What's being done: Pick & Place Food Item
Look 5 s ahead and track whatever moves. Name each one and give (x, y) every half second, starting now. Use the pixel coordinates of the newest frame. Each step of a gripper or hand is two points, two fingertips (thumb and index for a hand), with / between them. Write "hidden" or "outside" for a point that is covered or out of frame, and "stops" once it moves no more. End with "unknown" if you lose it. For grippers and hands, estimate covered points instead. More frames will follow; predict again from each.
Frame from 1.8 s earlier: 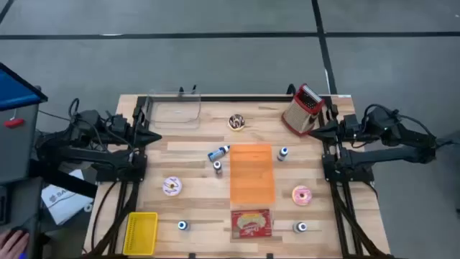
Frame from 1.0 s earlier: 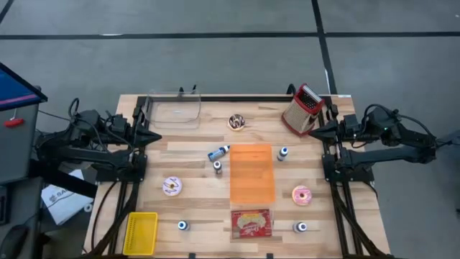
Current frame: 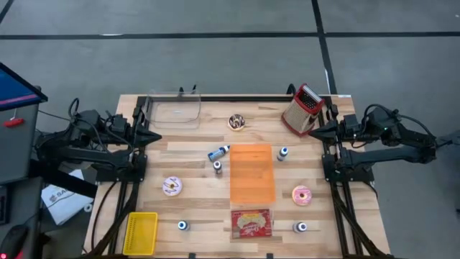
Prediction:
robot's left gripper: (165, 137)/(165, 137) (174, 136)/(174, 136) (185, 177)/(185, 177) (169, 168)/(169, 168) (168, 151)/(168, 151) (168, 161)/(168, 161) (166, 153)/(169, 159) (179, 178)/(186, 192) (186, 135)/(198, 147) (192, 103)/(198, 124) (180, 120)/(187, 133)
robot's right gripper: (306, 134)/(306, 134) (313, 126)/(313, 126) (317, 158)/(317, 158) (324, 158)/(324, 158) (320, 139)/(320, 139) (320, 140)/(320, 140) (308, 148)/(308, 146) (311, 154)/(309, 150) (315, 160)/(312, 156) stops

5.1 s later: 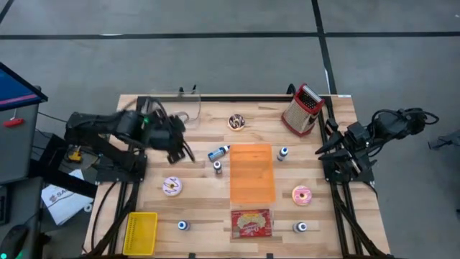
white frosted donut: (172, 186) (172, 186) hidden hidden hidden hidden hidden (166, 192) (163, 201) (150, 211) (143, 222)
robot's left gripper: (176, 129)/(183, 144) (157, 157)/(163, 175) (172, 170)/(176, 189) (169, 175)/(173, 193) (171, 176)/(175, 193) (170, 180)/(174, 197) (171, 179)/(176, 196) (164, 187)/(169, 203) (160, 191)/(166, 206) (145, 204)/(155, 219) (137, 216)/(150, 230)

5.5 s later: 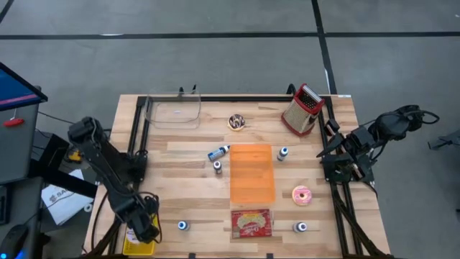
white frosted donut: (137, 233) hidden hidden hidden (141, 219) (141, 220) hidden (144, 222) stops
robot's left gripper: (131, 222)/(145, 237) (135, 216)/(148, 230) (134, 214)/(147, 230) (133, 214)/(145, 230) (135, 213)/(148, 227) (131, 216)/(144, 230) (130, 216)/(144, 230) (129, 217)/(143, 232) (141, 209)/(154, 223) (161, 182)/(172, 197) (205, 157)/(211, 177)
robot's right gripper: (319, 163)/(316, 159) (319, 163)/(316, 159) (318, 164)/(316, 159) (318, 164)/(316, 159) (318, 164)/(316, 159) (318, 163)/(316, 159) (319, 163)/(316, 158) (319, 163)/(316, 158) (318, 163)/(316, 159) (318, 158)/(316, 153) (319, 152)/(317, 147)

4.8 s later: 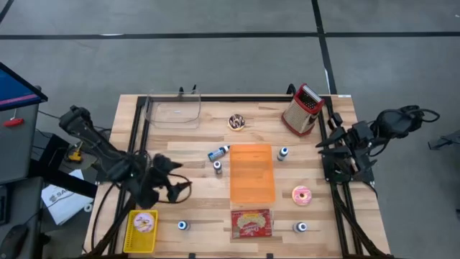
robot's left gripper: (184, 164)/(193, 182) (218, 137)/(225, 157) (226, 126)/(231, 144) (243, 107)/(247, 124) (245, 88)/(254, 103) (233, 81)/(241, 93) (228, 106)/(233, 117) (239, 119)/(238, 131) (236, 122)/(231, 133) stops
robot's right gripper: (317, 153)/(315, 149) (319, 152)/(317, 148) (319, 151)/(317, 147) (320, 149)/(318, 144) (323, 146)/(321, 142) stops

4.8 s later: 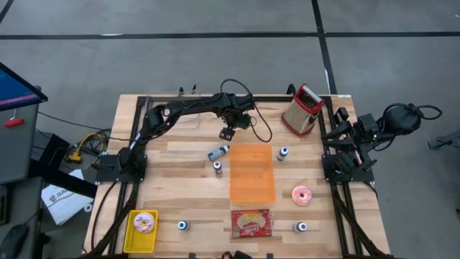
robot's left gripper: (236, 121)/(232, 132) (237, 121)/(233, 132) (238, 122)/(235, 132) (237, 122)/(235, 133) (237, 122)/(235, 133) (236, 122)/(234, 133) (233, 117)/(231, 128) (220, 91)/(221, 107) (201, 108)/(202, 126) (199, 116)/(200, 134) (194, 121)/(194, 138)
robot's right gripper: (322, 144)/(320, 140) (321, 145)/(319, 141) (321, 145)/(319, 141) (320, 146)/(318, 141) (320, 146)/(318, 142) (319, 147)/(318, 142) (320, 147)/(318, 142) (307, 139)/(307, 135) (268, 127)/(269, 124) (255, 126)/(255, 123) (251, 125)/(249, 122)

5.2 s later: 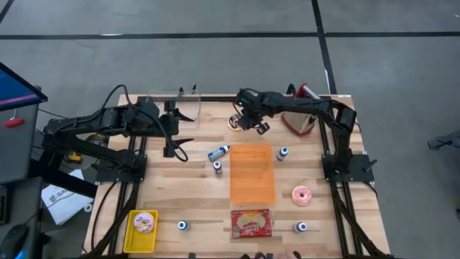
hand on the right: (246, 258)/(262, 257) (244, 258)/(256, 251) (251, 258)/(262, 247) (242, 258)/(258, 254) (233, 257)/(256, 251) (224, 255)/(257, 247) outside outside outside outside outside
robot's left gripper: (194, 121)/(194, 138) (190, 122)/(190, 139) (187, 127)/(187, 143) (184, 128)/(185, 144) (185, 127)/(186, 143) (185, 128)/(186, 143) (185, 130)/(185, 146) stops
robot's right gripper: (248, 119)/(246, 115) (242, 111)/(238, 105) (242, 99)/(240, 87) (241, 120)/(237, 108) (237, 121)/(236, 109) (236, 121)/(240, 111) (237, 115)/(243, 107) (238, 118)/(245, 110) (238, 120)/(245, 113) (239, 125)/(246, 119) (236, 119)/(244, 114)

